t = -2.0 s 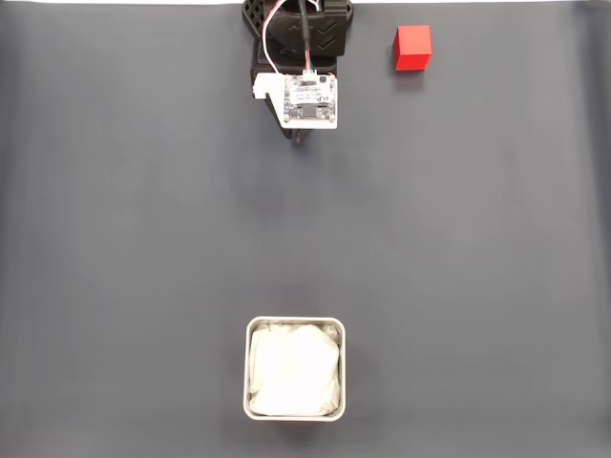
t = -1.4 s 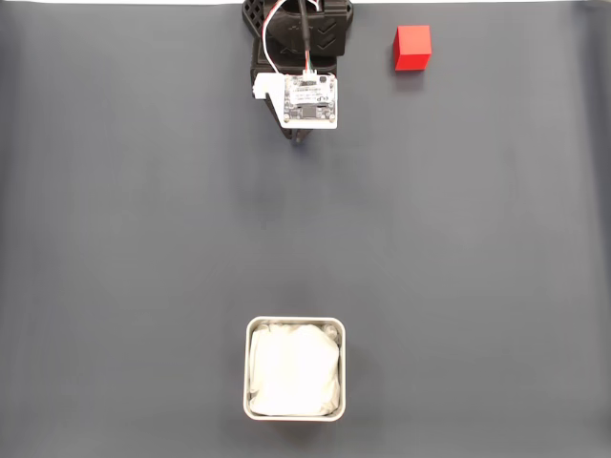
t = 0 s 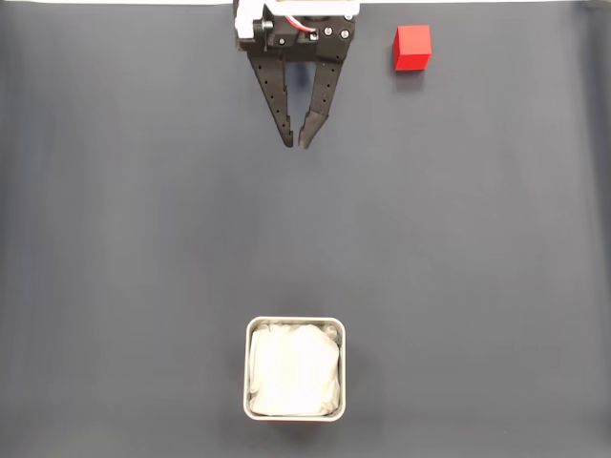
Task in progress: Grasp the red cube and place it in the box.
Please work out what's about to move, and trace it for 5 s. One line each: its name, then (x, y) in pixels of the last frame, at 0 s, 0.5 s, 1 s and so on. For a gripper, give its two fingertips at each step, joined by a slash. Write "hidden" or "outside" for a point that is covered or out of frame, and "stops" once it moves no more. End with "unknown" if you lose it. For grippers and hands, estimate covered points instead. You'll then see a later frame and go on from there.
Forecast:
black robot gripper: (290, 146)/(304, 148) (290, 153)/(304, 155) (300, 161)/(313, 164) (329, 160)/(343, 160) (376, 152)/(390, 149) (420, 127)/(432, 122) (441, 100)/(452, 93) (457, 72)/(467, 63) (470, 43)/(478, 32) (462, 19)/(470, 7) outside

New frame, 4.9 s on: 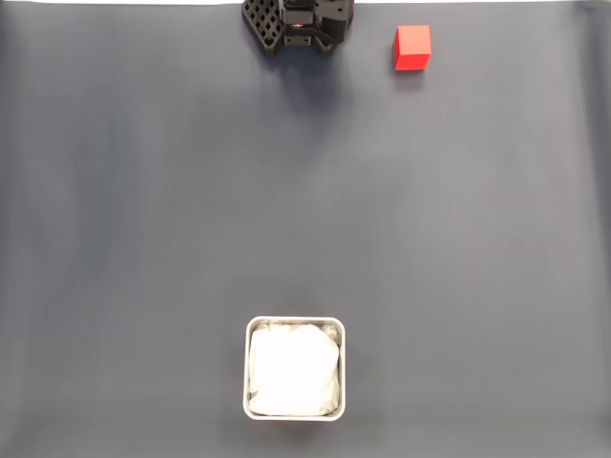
black robot gripper: outside outside outside outside outside outside (430, 61)/(432, 0) (426, 65)/(427, 3) (423, 69)/(423, 7) (418, 71)/(419, 17) (417, 72)/(417, 32)

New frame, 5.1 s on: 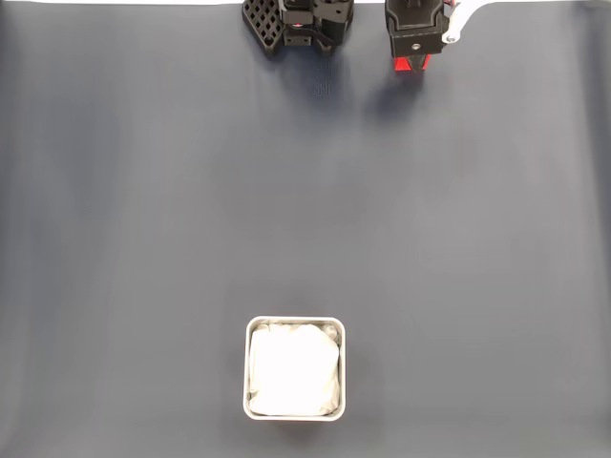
red cube: (412, 48) (419, 51) (426, 54) (433, 57) (472, 74) (494, 114) (495, 166) (466, 229) (437, 281) (387, 330) (340, 358)
black robot gripper: (417, 72)/(417, 35) (424, 73)/(425, 37) (430, 74)/(432, 38) (436, 75)/(439, 40) (472, 93)/(482, 58) (488, 133)/(508, 100) (485, 183)/(516, 154) (451, 248)/(494, 224) (414, 298)/(466, 282) (363, 342)/(415, 333) (310, 369)/(361, 367)

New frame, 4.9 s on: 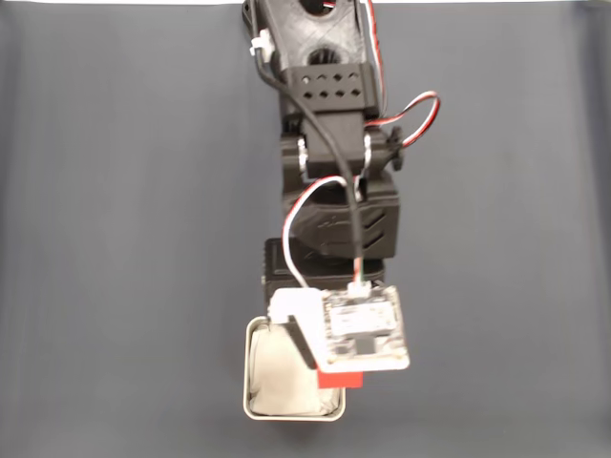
red cube: (340, 358) hidden hidden hidden hidden (292, 376) (291, 377) (295, 371) (299, 364) stops
black robot gripper: (314, 368)/(366, 365) (293, 373)/(344, 372) (272, 377)/(321, 378) (268, 378)/(318, 382) (267, 378)/(320, 386) (266, 379)/(322, 389) (263, 376)/(362, 378) (262, 375)/(382, 371) (263, 376)/(388, 369) (263, 377)/(374, 374) (278, 272)/(293, 272)

